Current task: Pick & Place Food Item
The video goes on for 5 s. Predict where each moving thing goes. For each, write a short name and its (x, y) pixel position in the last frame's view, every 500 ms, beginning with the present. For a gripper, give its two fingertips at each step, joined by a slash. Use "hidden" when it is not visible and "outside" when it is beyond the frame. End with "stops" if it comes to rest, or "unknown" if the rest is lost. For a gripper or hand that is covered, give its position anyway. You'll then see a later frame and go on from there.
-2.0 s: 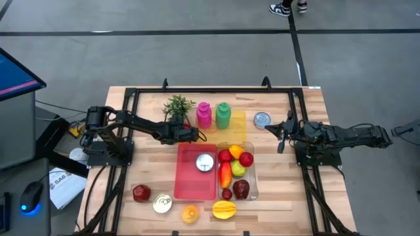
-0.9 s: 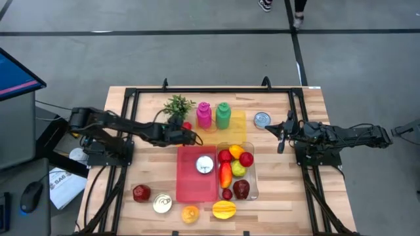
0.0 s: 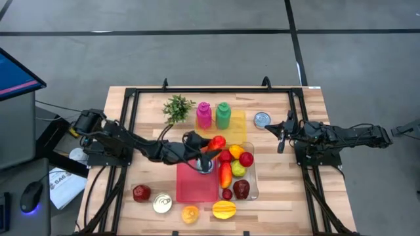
red-orange mango: (216, 144) (226, 152) (228, 155) (229, 154) (229, 154) (230, 162) (230, 166) stops
robot's left gripper: (217, 141)/(221, 149) (227, 148)/(231, 157) (230, 150)/(234, 160) (230, 147)/(235, 158) (230, 147)/(235, 158) (232, 149)/(236, 161) (232, 147)/(236, 162) (207, 155)/(210, 169) (192, 168)/(189, 184) (183, 183)/(179, 195) (186, 158)/(181, 169)

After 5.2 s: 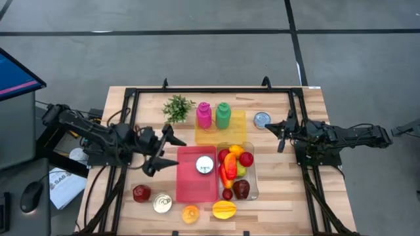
dark red apple: (142, 193) (142, 193) (142, 193) hidden hidden hidden hidden (163, 162) (190, 154) (215, 157) (229, 166)
robot's left gripper: (187, 146)/(179, 162) (190, 154)/(191, 168) (153, 172)/(159, 184) (135, 181)/(144, 192) (136, 189)/(145, 199) (139, 192)/(147, 202) (138, 178)/(145, 186) (158, 158)/(164, 167) (185, 148)/(189, 160) (213, 151)/(214, 165) (229, 160)/(228, 173)

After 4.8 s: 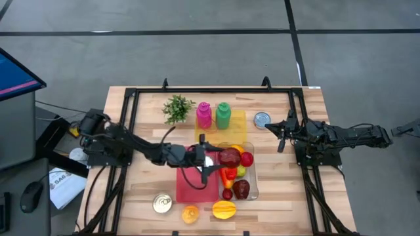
dark red apple: (229, 158) (230, 178) (229, 186) (228, 184) (229, 186) (231, 191) stops
robot's left gripper: (225, 152)/(226, 165) (229, 172)/(227, 185) (227, 180)/(224, 193) (226, 174)/(224, 187) (225, 172)/(224, 188) (226, 166)/(224, 186) (213, 143)/(214, 160) (205, 129)/(207, 140) (193, 103)/(196, 108) (181, 104)/(183, 107) (175, 105)/(175, 107)
robot's right gripper: (265, 125)/(265, 125) (265, 125)/(265, 125) (265, 125)/(265, 125) (265, 125)/(265, 125) (265, 125)/(265, 125) (265, 125)/(265, 125) (265, 125)/(265, 125) (265, 125)/(265, 125) (267, 120)/(267, 120) (269, 114)/(269, 114) (271, 112)/(271, 112)

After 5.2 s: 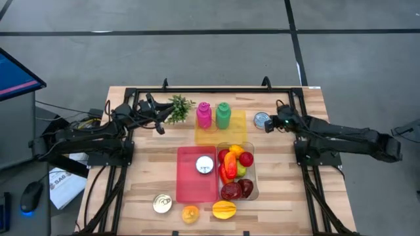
blue-silver tin can: (262, 120) (262, 120) (261, 120) (262, 119) (266, 113) (269, 109) (268, 107) (267, 107) (265, 109) (262, 112) (262, 114)

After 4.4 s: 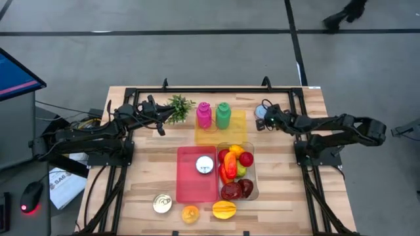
blue-silver tin can: (262, 112) (262, 114) (262, 115) (262, 115) (262, 115) (262, 115) (266, 115) (274, 111) (280, 105) stops

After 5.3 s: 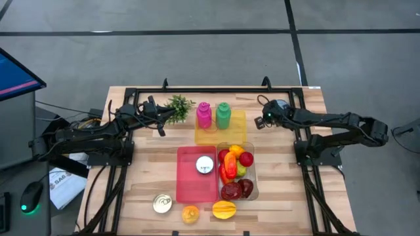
robot's right gripper: (265, 114)/(265, 114) (271, 109)/(271, 109) (277, 104)/(277, 104) (277, 106)/(277, 106) (271, 110)/(271, 110) (266, 109)/(266, 109) (266, 112)/(266, 112) (269, 113)/(269, 113) (269, 115)/(269, 115) stops

